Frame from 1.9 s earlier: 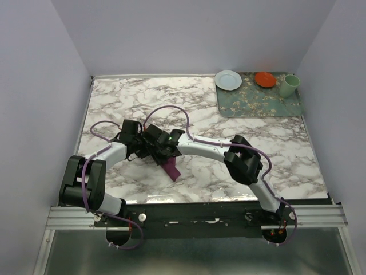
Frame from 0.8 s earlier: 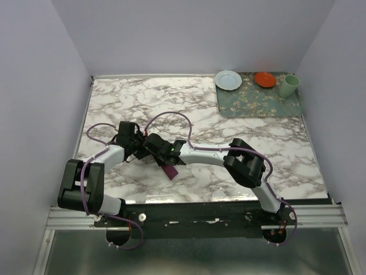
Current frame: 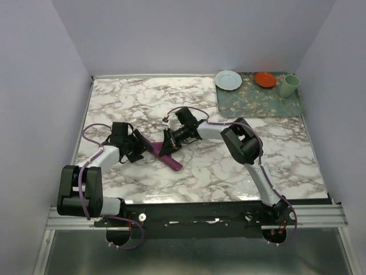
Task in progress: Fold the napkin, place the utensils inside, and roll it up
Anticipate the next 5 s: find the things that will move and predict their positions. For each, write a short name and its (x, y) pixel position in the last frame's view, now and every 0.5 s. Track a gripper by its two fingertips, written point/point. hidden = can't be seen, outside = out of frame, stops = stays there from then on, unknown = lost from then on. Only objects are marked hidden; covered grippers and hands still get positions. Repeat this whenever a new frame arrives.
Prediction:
robot's left gripper: (143, 156)/(152, 148) (149, 150)/(153, 146) (150, 150)/(153, 148) (151, 150)/(154, 148) (151, 151)/(153, 149) (151, 151)/(153, 149) (151, 151)/(153, 149) (151, 151)/(154, 149) (145, 152)/(154, 145) (142, 155)/(152, 147) (150, 153)/(157, 148)
robot's right gripper: (160, 157)/(161, 157) (161, 159)/(162, 159) (164, 155)/(168, 155) (156, 164)/(163, 159) (156, 162)/(163, 156) (157, 164)/(164, 158) (156, 163)/(163, 158) (156, 165)/(163, 159) (155, 164)/(157, 163) (162, 156)/(163, 156) (162, 159)/(163, 159)

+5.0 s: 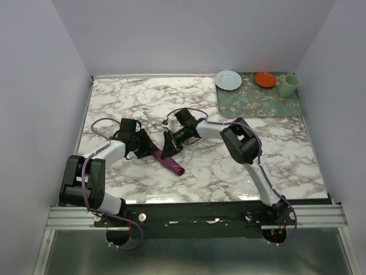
robot's left gripper: (150, 153)/(157, 148) (152, 152)/(156, 148) (152, 151)/(156, 148) (151, 151)/(155, 148) (151, 150)/(156, 146) (140, 150)/(150, 143) (142, 149)/(153, 142) (147, 151)/(154, 145) stops
robot's right gripper: (162, 159)/(163, 159) (163, 156)/(171, 152) (157, 161)/(166, 154) (160, 159)/(168, 153) (162, 160)/(165, 157) (157, 160)/(158, 159) (161, 158)/(163, 158) (161, 156)/(167, 156) (154, 163)/(164, 155) (157, 161)/(166, 153) (161, 157)/(163, 155)

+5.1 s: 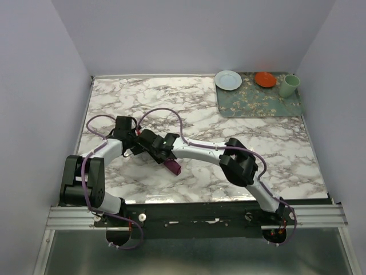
rolled purple napkin: (160, 156) (165, 148) (165, 151) (165, 151) (165, 151) (165, 151) (165, 151) (167, 151) (183, 138) (201, 135) (206, 136)
robot's left gripper: (146, 149)/(153, 144) (145, 145)/(153, 139) (152, 146)/(159, 142) (148, 141)/(155, 137) (147, 146)/(154, 142) (145, 146)/(152, 142) (136, 147)/(143, 142) (136, 147)/(143, 142) (137, 147)/(144, 142) stops
robot's right gripper: (160, 157)/(162, 156) (166, 149)/(168, 149) (165, 152)/(168, 152) (165, 152)/(171, 151) (163, 151)/(172, 148) (158, 152)/(171, 144) (159, 154)/(170, 145) (163, 150)/(170, 145) (179, 140)/(184, 136) (204, 135)/(209, 132) (200, 136)/(213, 130)

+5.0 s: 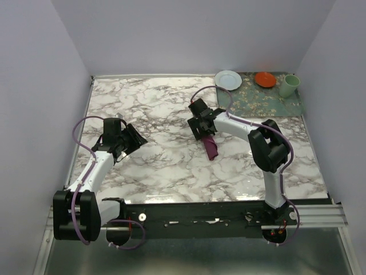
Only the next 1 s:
robot's left gripper: (139, 146)/(146, 141) (139, 145)/(146, 139) (151, 135)/(160, 130)
robot's right gripper: (199, 137)/(213, 130) (197, 136)/(212, 129) (213, 125)/(232, 120)

